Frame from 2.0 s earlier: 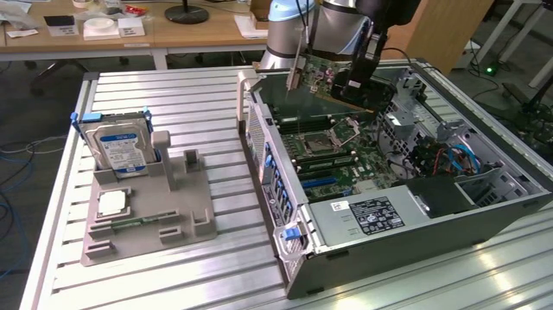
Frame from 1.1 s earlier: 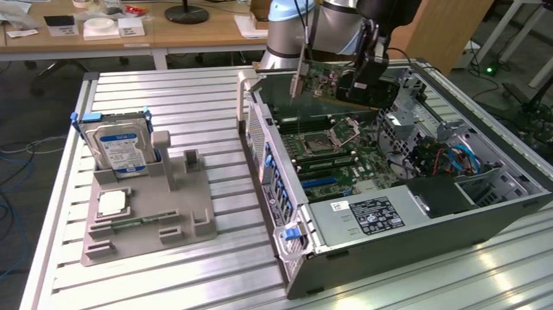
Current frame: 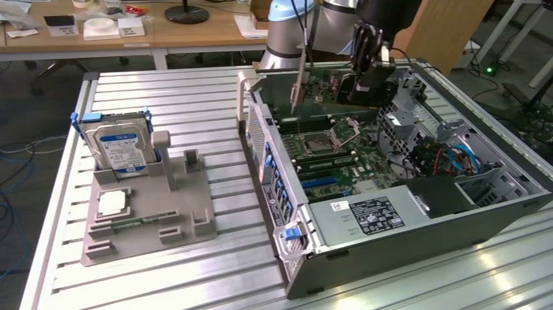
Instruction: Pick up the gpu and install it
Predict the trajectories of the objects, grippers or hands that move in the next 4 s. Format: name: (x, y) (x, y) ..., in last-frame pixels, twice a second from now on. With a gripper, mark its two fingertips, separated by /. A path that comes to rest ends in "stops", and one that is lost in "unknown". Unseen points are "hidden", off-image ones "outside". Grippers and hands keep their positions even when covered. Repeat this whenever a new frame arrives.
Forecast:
graphics card: (343, 88) (343, 90) (343, 93) (342, 96) (342, 98) (342, 102) (340, 105) (339, 109) (338, 114)
gripper: (352, 93)/(354, 100) (351, 94)/(354, 101) (351, 98)/(354, 105) (351, 101)/(354, 108) (350, 103)/(354, 110) (350, 105)/(354, 112) (349, 108)/(353, 115) (347, 112)/(351, 119) (346, 116)/(350, 123)

